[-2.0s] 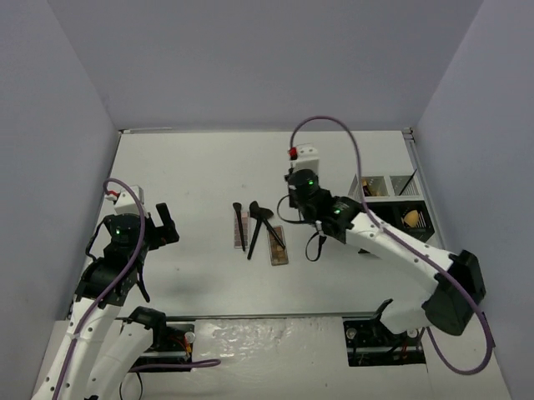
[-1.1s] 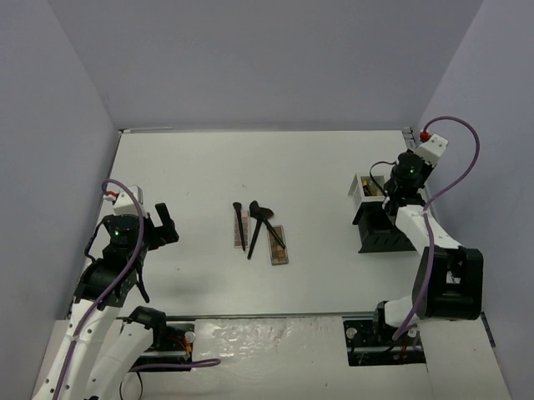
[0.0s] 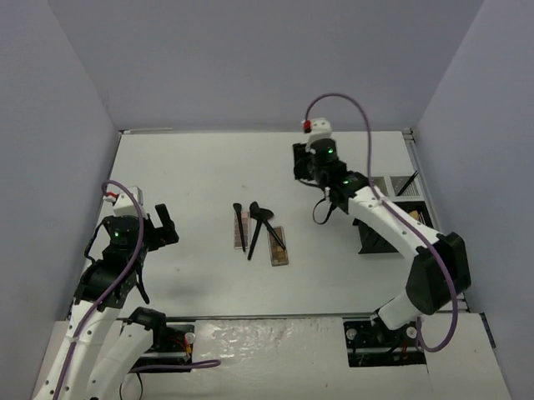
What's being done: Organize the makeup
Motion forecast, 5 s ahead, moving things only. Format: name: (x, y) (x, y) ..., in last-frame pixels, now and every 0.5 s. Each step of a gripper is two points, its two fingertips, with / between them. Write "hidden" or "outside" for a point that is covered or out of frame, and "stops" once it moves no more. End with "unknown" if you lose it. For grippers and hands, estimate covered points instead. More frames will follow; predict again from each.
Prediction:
thick black powder brush: (267, 224) (267, 224) (267, 224) (268, 221) hidden hidden hidden hidden (410, 177) stops
robot's right gripper: (300, 163)/(314, 161) (266, 223)/(275, 218) (261, 223)/(267, 219) (267, 219)/(269, 218) (365, 147)/(367, 147) (433, 152)/(435, 154) (424, 159)/(426, 160) (407, 161)/(420, 168) (327, 163)/(344, 166) (267, 219)/(278, 219) (258, 226)/(266, 226)

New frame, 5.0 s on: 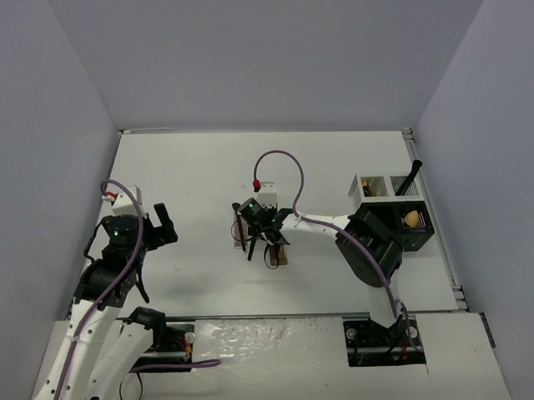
black fan brush: (257, 229) (259, 230) (269, 215) (368, 153) (421, 158) (420, 156) (406, 173) stops
robot's right gripper: (258, 226)/(266, 225) (259, 226)/(262, 226) (261, 212)/(263, 212) (386, 151)/(388, 152) (429, 150)/(431, 151) (423, 156)/(425, 157) (404, 163)/(412, 167) (362, 145)/(379, 149) (251, 208)/(264, 203) (233, 219)/(243, 215) (234, 222)/(238, 220)

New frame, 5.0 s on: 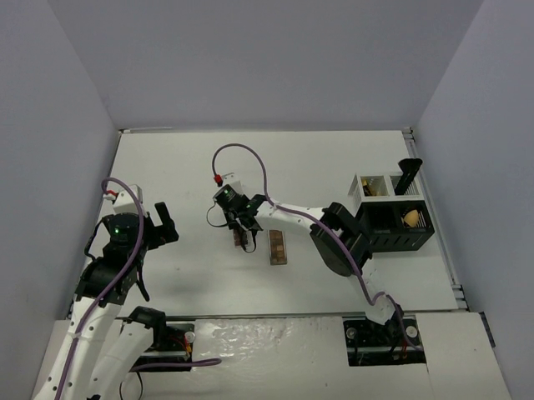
slim black blush brush: (238, 225) (244, 215) (375, 158) hidden hidden hidden hidden (411, 179) stops
robot's right gripper: (235, 222)/(238, 220) (245, 207)/(246, 207) (381, 148)/(382, 148) (432, 152)/(433, 152) (420, 164)/(421, 165) (409, 169)/(413, 171) (375, 154)/(396, 162) (282, 215)/(308, 212) (265, 235)/(288, 231) (266, 237)/(278, 235) (300, 202)/(314, 204)

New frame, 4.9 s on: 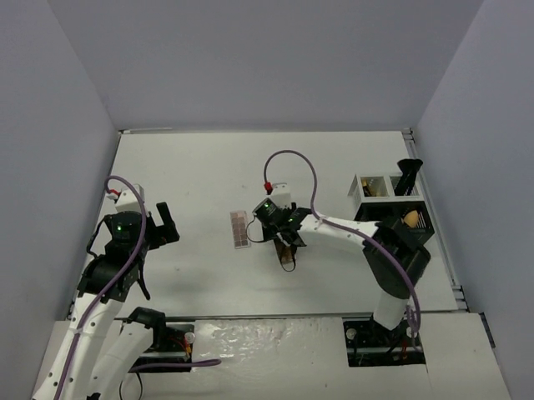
brown eyeshadow palette: (283, 243) hidden hidden (375, 198) (375, 198) hidden (378, 215) stops
pink eyeshadow palette: (240, 229) (240, 229) (240, 229) (240, 229) (240, 229) (240, 229) (240, 229) (240, 229) (240, 229) (256, 220) (319, 196)
robot's right gripper: (275, 230)/(288, 228) (382, 179)/(395, 188) (407, 183)/(418, 195) (390, 194)/(403, 202) (389, 190)/(401, 199) (377, 185)/(399, 195) (276, 184)/(304, 181) (234, 221)/(260, 215) (230, 226)/(250, 221) (243, 226)/(255, 223) (313, 182)/(328, 181)

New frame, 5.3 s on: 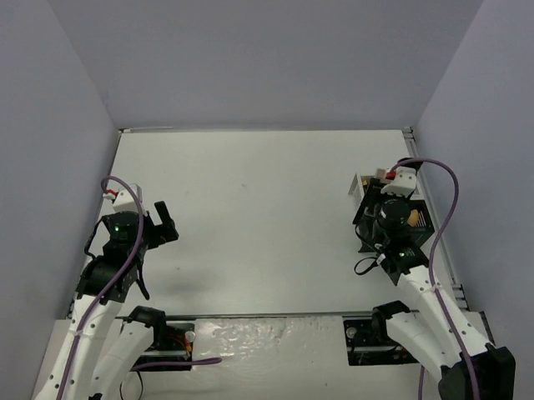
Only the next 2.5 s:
pink eyeshadow palette: (382, 184) (382, 188) (381, 199) (380, 217) stops
robot's right gripper: (374, 186)/(389, 189) (383, 186)/(398, 188) (376, 194)/(392, 195) (373, 192)/(401, 195) (393, 182)/(427, 188) (388, 209)/(421, 218)

